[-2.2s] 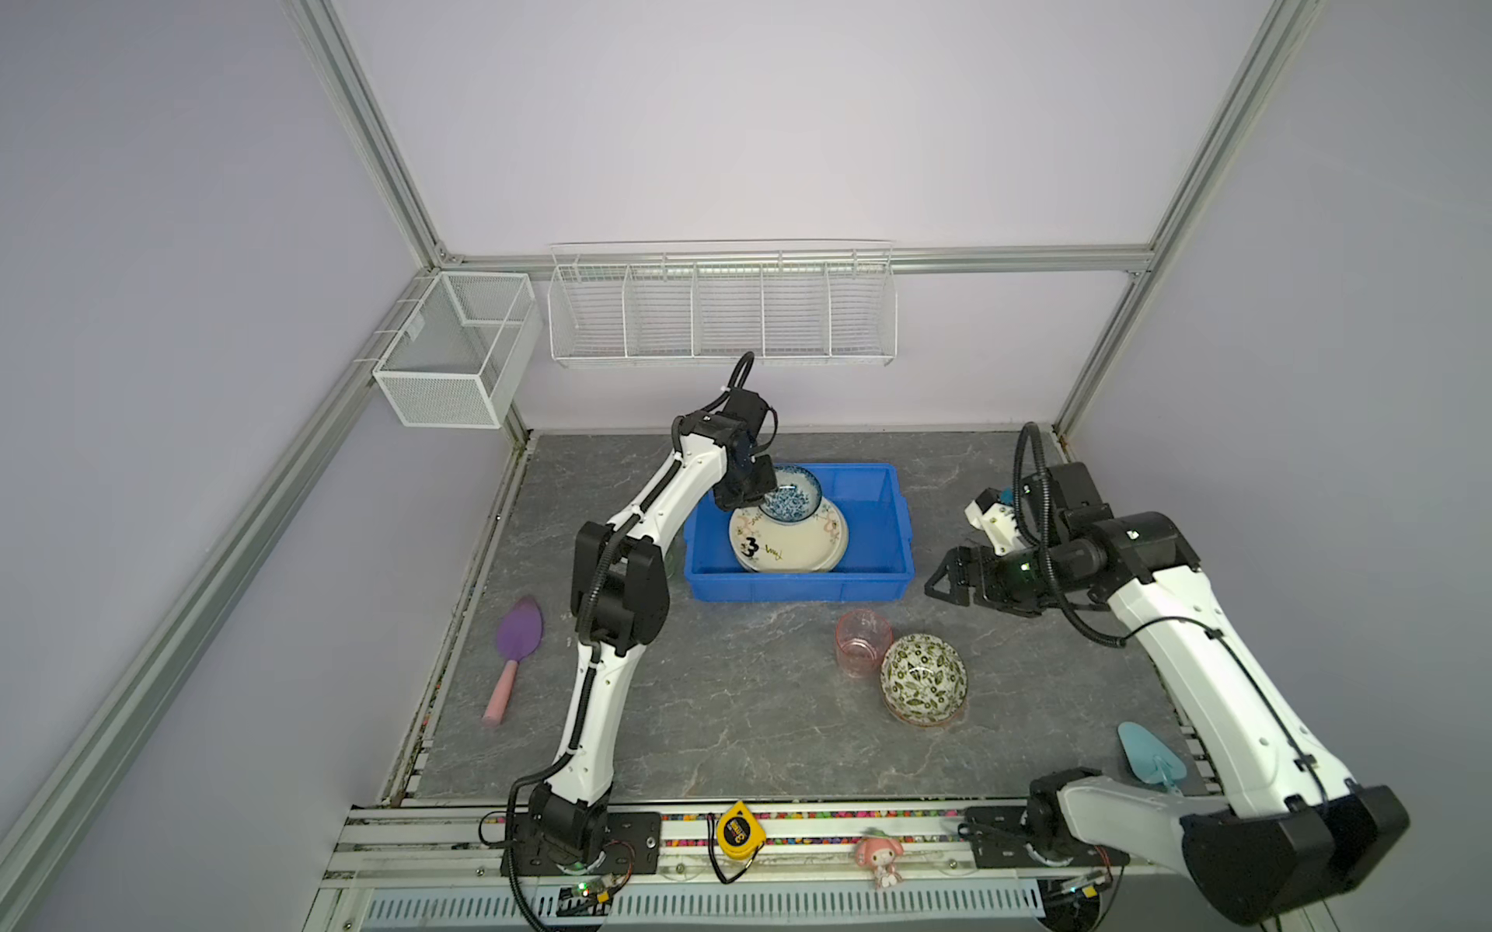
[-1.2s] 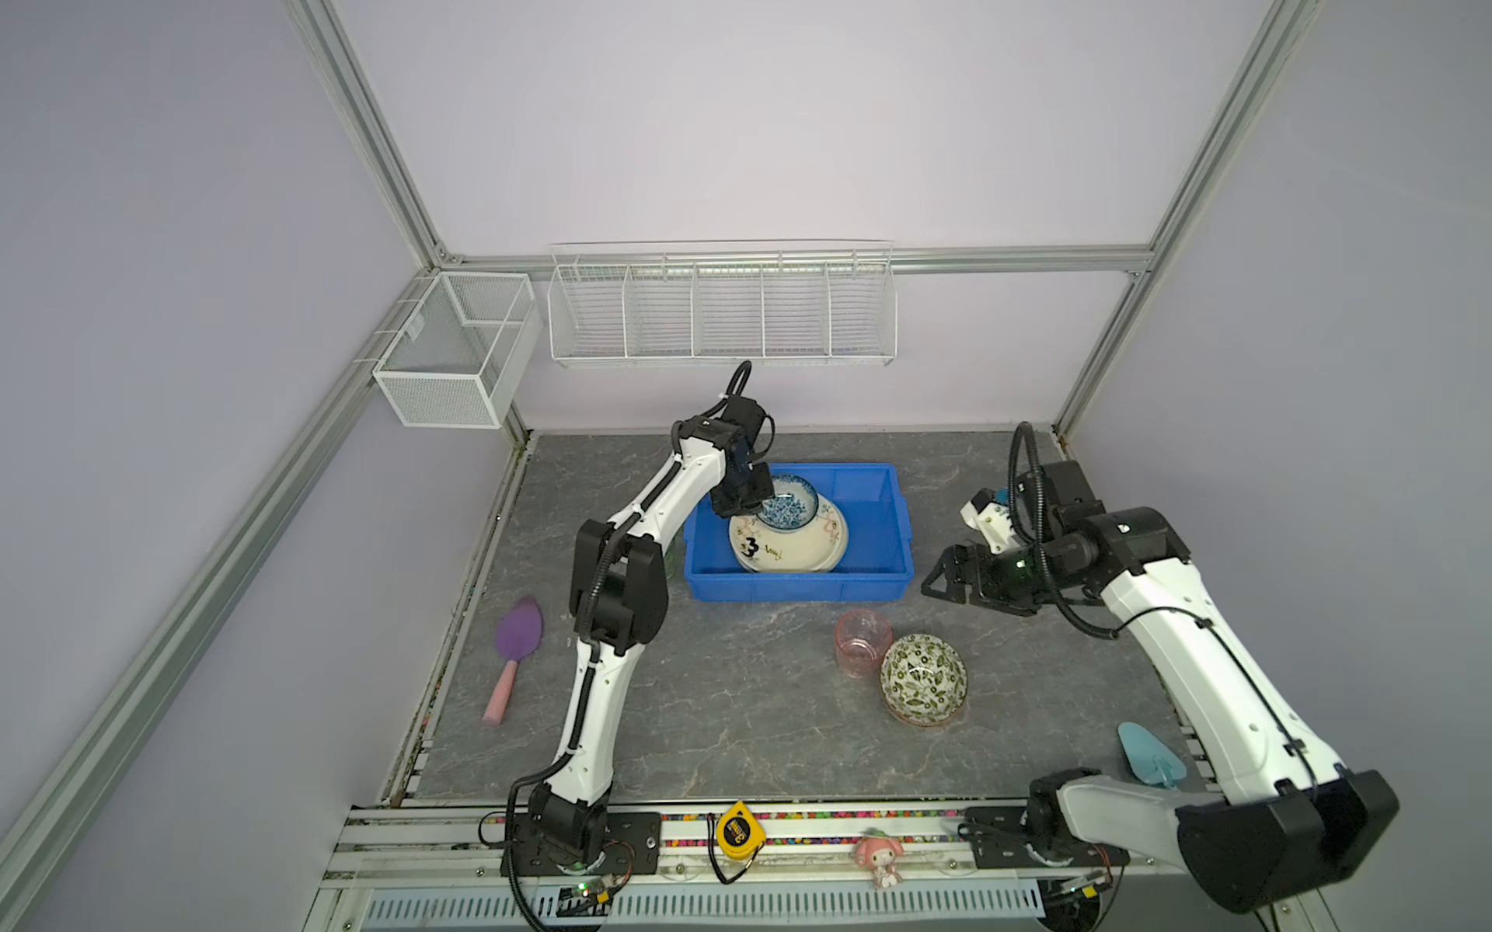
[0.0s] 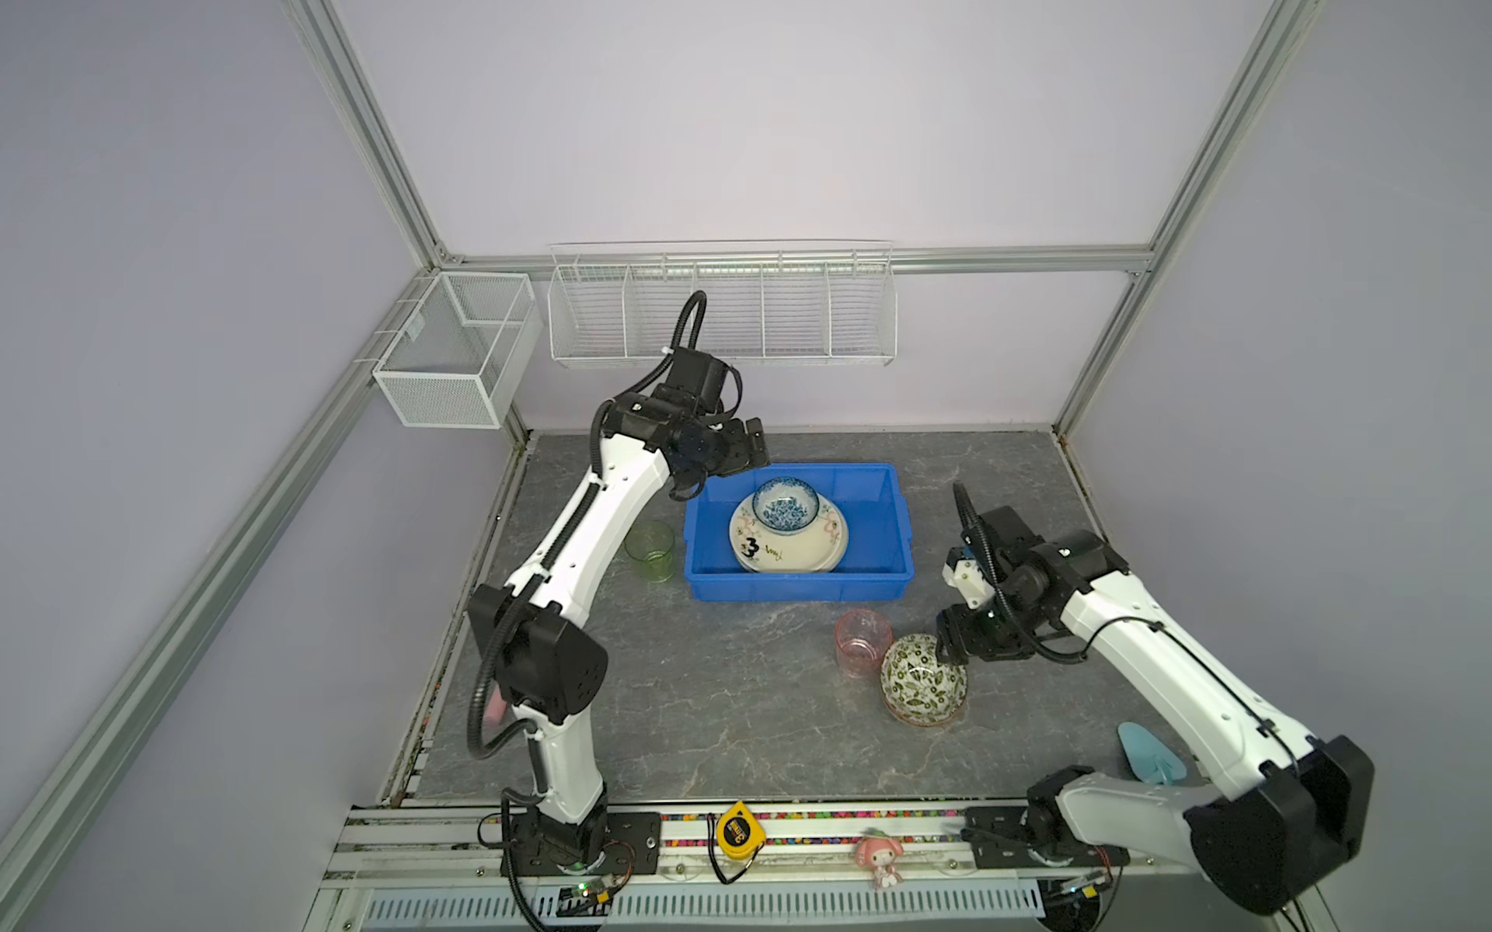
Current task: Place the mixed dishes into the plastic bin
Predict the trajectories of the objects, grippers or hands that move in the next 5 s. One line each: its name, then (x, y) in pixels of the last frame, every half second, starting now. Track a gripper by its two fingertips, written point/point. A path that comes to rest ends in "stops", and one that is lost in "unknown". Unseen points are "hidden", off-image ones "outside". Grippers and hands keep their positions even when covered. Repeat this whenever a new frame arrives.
robot's left gripper: (710, 472)/(767, 456) (697, 510)/(755, 492) (700, 541)/(756, 524) (709, 543)/(764, 525) (715, 546)/(770, 530) (718, 549)/(773, 533) (720, 551)/(775, 535) (721, 552)/(775, 536) (724, 554)/(778, 538) (729, 557)/(784, 541) (778, 583)/(837, 576)

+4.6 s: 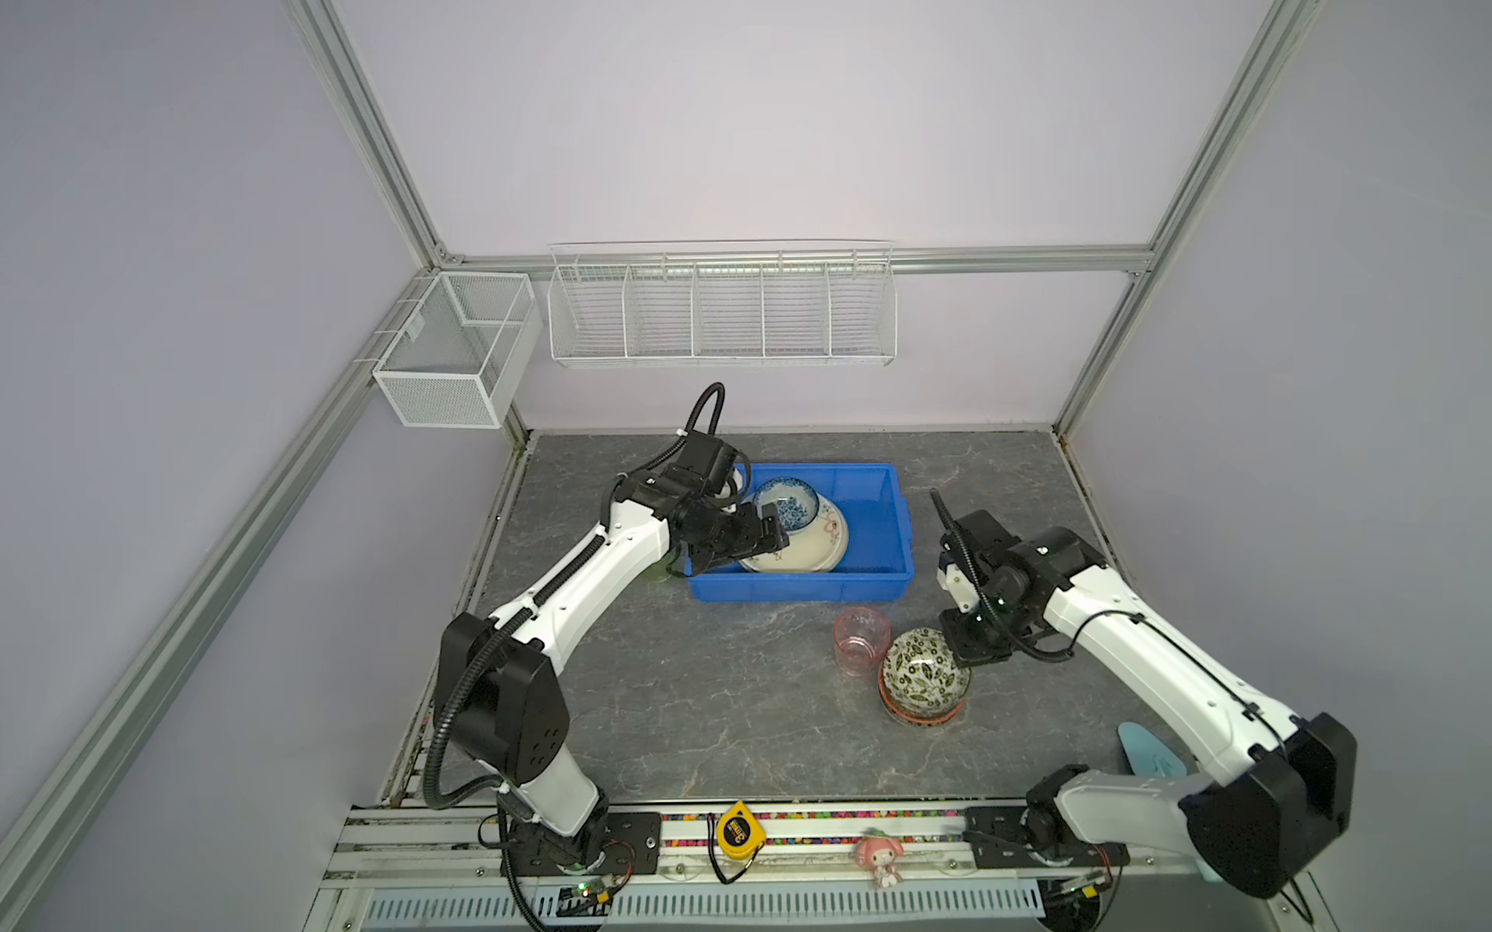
green leaf-patterned bowl: (925, 671) (921, 659) (916, 655) (920, 649) (920, 646) (917, 645) (914, 645) (909, 620) (839, 515) (791, 495) (790, 492)
robot's left gripper: (732, 558)/(787, 543) (787, 589)/(846, 585) (841, 618)/(895, 624) (864, 627)/(894, 632) (872, 631)/(889, 634) (878, 635)/(884, 636) (876, 638)/(879, 639) (871, 611)/(874, 612) (805, 514)/(808, 514) (759, 498)/(762, 498) (763, 495)/(765, 494)
robot's right gripper: (960, 652)/(961, 651) (956, 643)/(957, 643) (954, 641)/(955, 641) (957, 637)/(958, 637) (956, 633)/(957, 633) (955, 631)/(956, 631) (947, 624)/(960, 624) (958, 612)/(980, 613) (941, 603)/(978, 607) (929, 593)/(971, 598) (928, 598)/(970, 603)

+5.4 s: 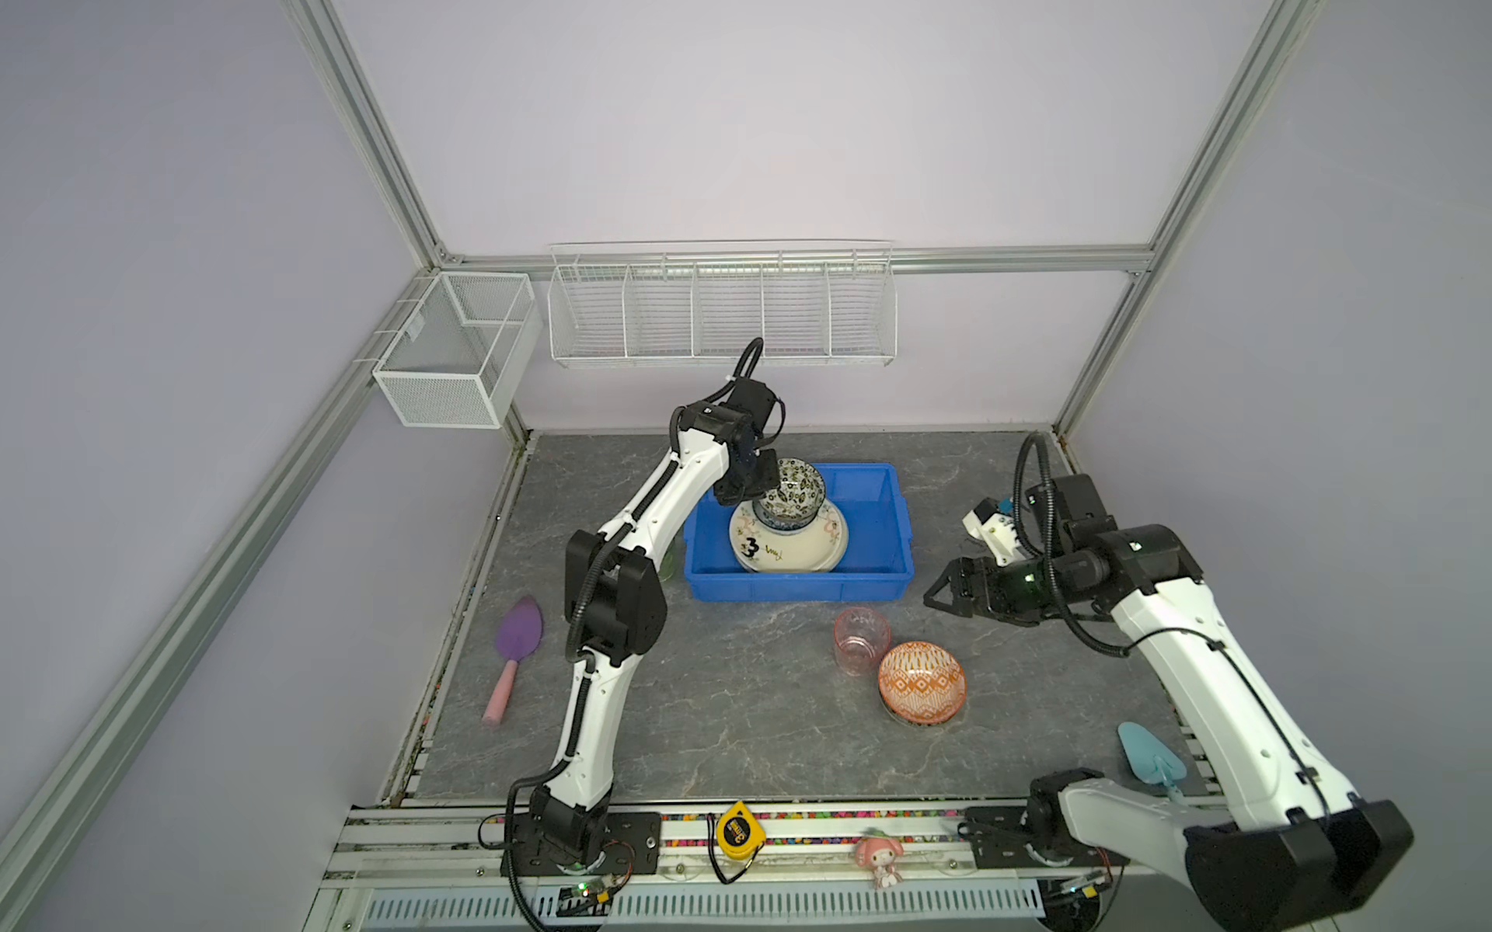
robot's left gripper: (761, 495)/(764, 495) (761, 503)/(763, 502) (758, 503)/(766, 501) (755, 501)/(773, 498) (726, 480)/(784, 467) (735, 531)/(794, 517) (735, 535)/(792, 520) (741, 542)/(798, 527) stops
robot's right gripper: (928, 599)/(970, 604) (928, 599)/(970, 604) (928, 599)/(970, 604) (928, 600)/(970, 605) (945, 623)/(996, 630) (955, 674)/(994, 679) (945, 677)/(972, 679) (945, 680)/(963, 681) (953, 680)/(960, 680) (954, 675)/(957, 675) (958, 667)/(960, 667)

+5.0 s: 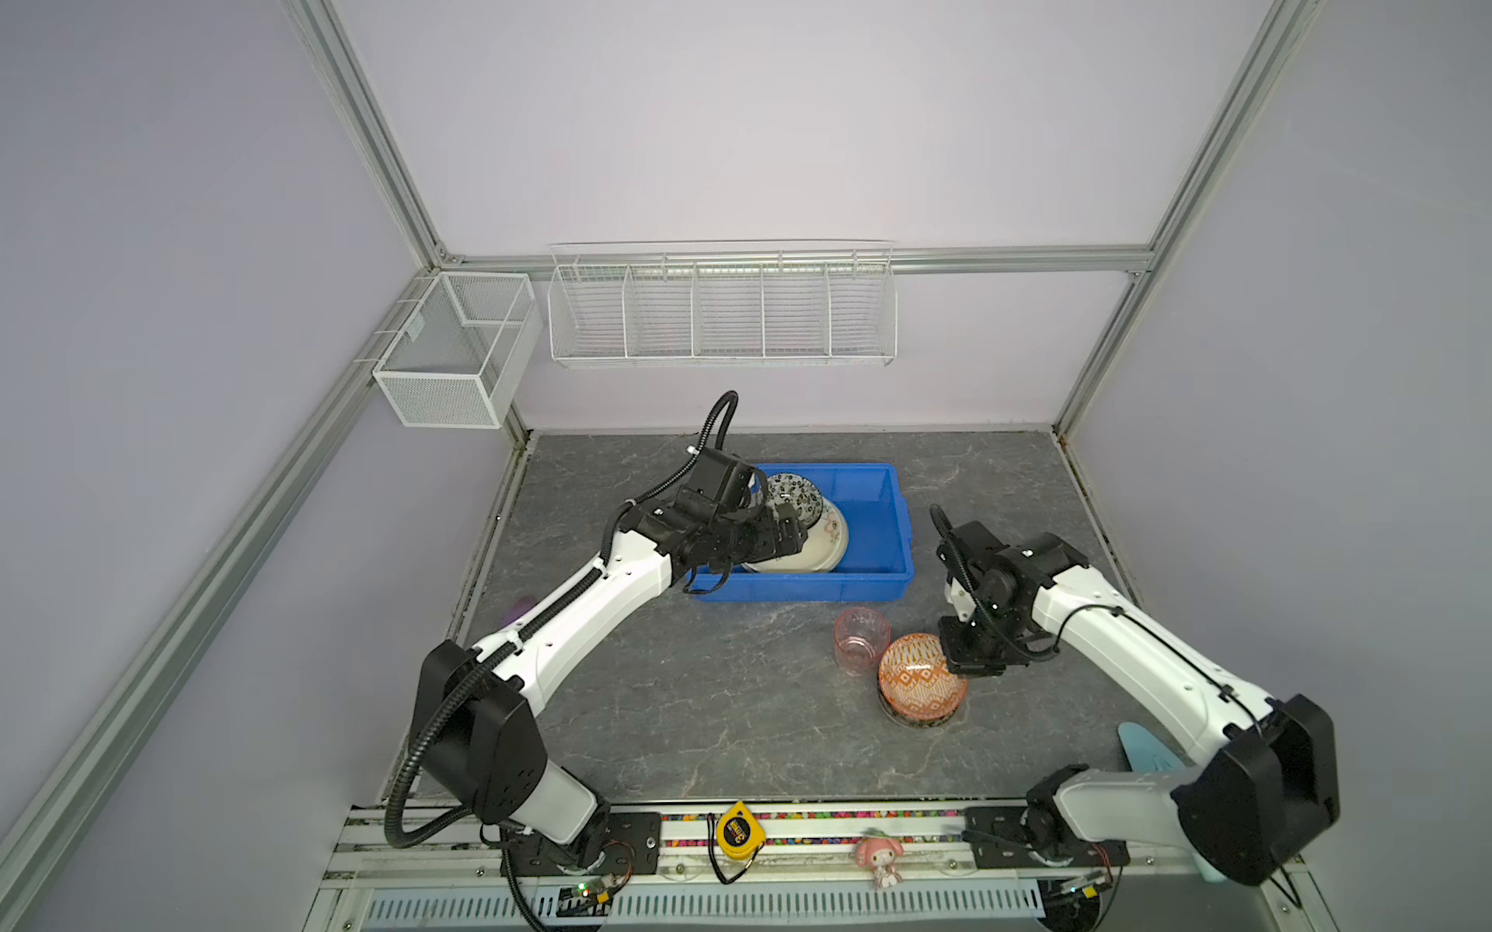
orange patterned bowl: (923, 676) (928, 657) (917, 623) (905, 605) (898, 601) (894, 599) (884, 591) (860, 563) (825, 506) (797, 487) (793, 487)
robot's left gripper: (749, 550)/(805, 535) (789, 558)/(849, 552) (835, 594)/(891, 600) (842, 600)/(881, 605) (847, 599)/(869, 602) (854, 596)/(863, 598) (853, 597)/(857, 597) (833, 590)/(837, 591) (788, 501)/(791, 500) (769, 487)/(773, 487) (763, 490)/(767, 490)
robot's right gripper: (958, 667)/(960, 667) (965, 650)/(967, 650) (954, 614)/(956, 614) (939, 597)/(940, 597) (931, 596)/(933, 596) (928, 594)/(930, 594) (923, 592)/(927, 593) (923, 577)/(947, 579) (928, 585)/(974, 592) stops

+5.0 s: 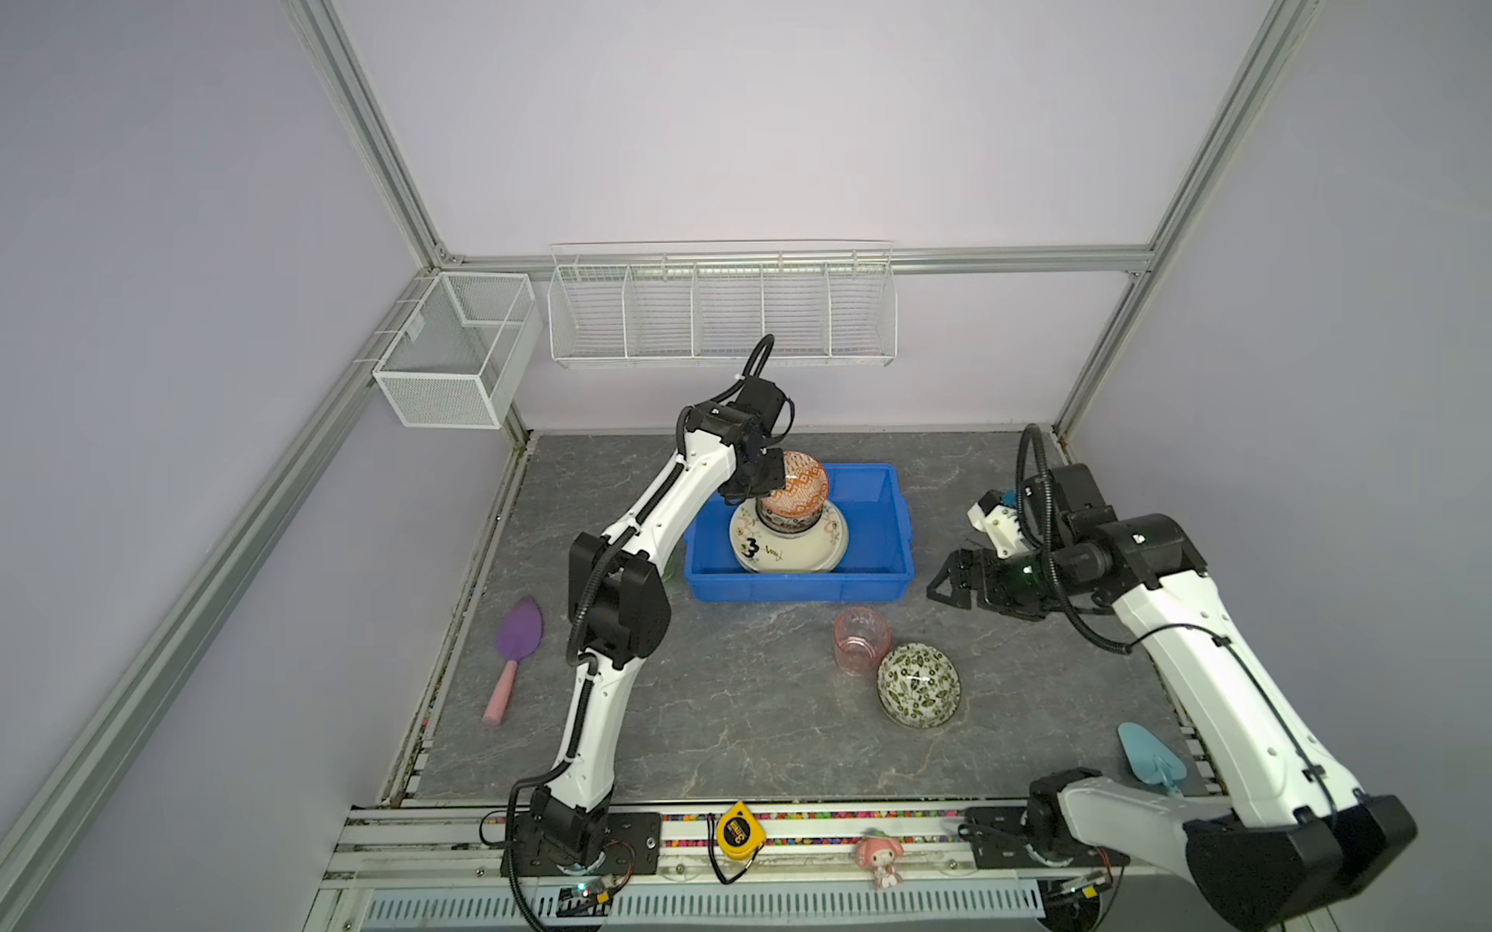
robot's left gripper: (763, 490)/(767, 490) (762, 499)/(765, 498) (763, 499)/(770, 498) (757, 498)/(781, 494) (753, 495)/(785, 490) (757, 486)/(790, 480) (759, 491)/(791, 485) (762, 490)/(794, 483) (745, 471)/(789, 461) (724, 525)/(782, 511) (718, 552)/(775, 536)
robot's right gripper: (931, 591)/(977, 597) (930, 593)/(976, 599) (930, 592)/(976, 599) (929, 593)/(975, 600) (929, 593)/(974, 600) (927, 591)/(971, 598) (926, 591)/(971, 598) (926, 592)/(971, 599) (936, 610)/(985, 618) (936, 664)/(993, 667) (935, 668)/(969, 670)

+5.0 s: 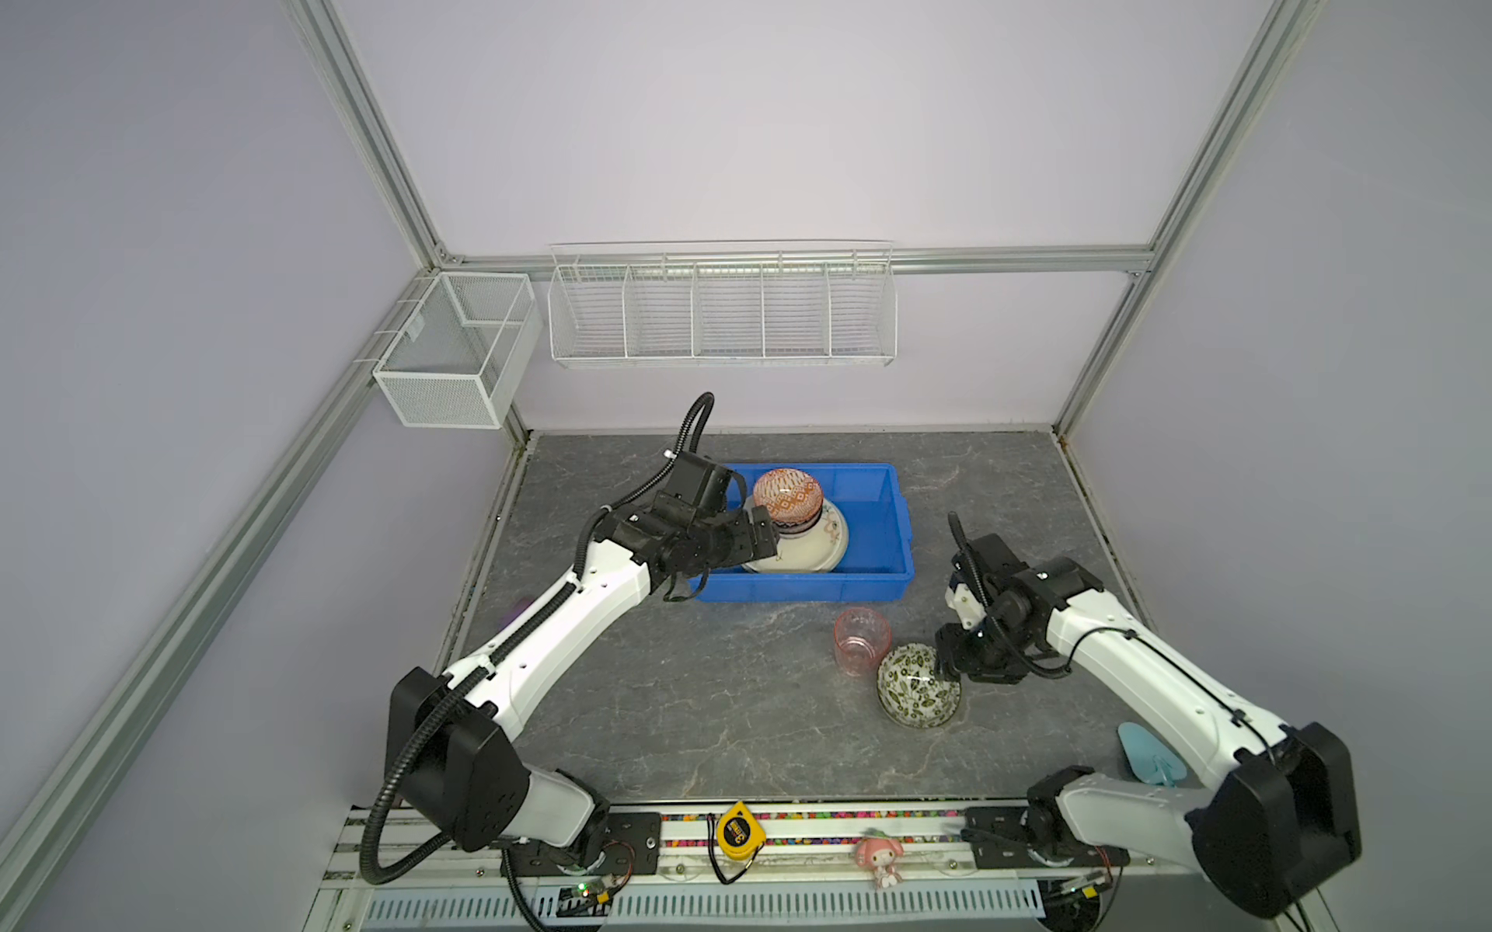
robot's left gripper: (718, 552)/(775, 536) (719, 556)/(776, 541) (719, 557)/(776, 542) (720, 559)/(777, 544) (721, 559)/(778, 544) (724, 559)/(781, 543) (727, 562)/(783, 546) (727, 562)/(783, 546) (727, 562)/(783, 546) (727, 562)/(783, 546) (749, 558)/(806, 545)
robot's right gripper: (935, 668)/(969, 670) (931, 669)/(956, 670) (932, 669)/(951, 669) (938, 676)/(951, 676) (948, 677)/(953, 677) (956, 672)/(958, 672) (954, 672)/(967, 672) (942, 670)/(961, 670) (945, 676)/(956, 676) (953, 674)/(956, 674) (966, 660)/(968, 660)

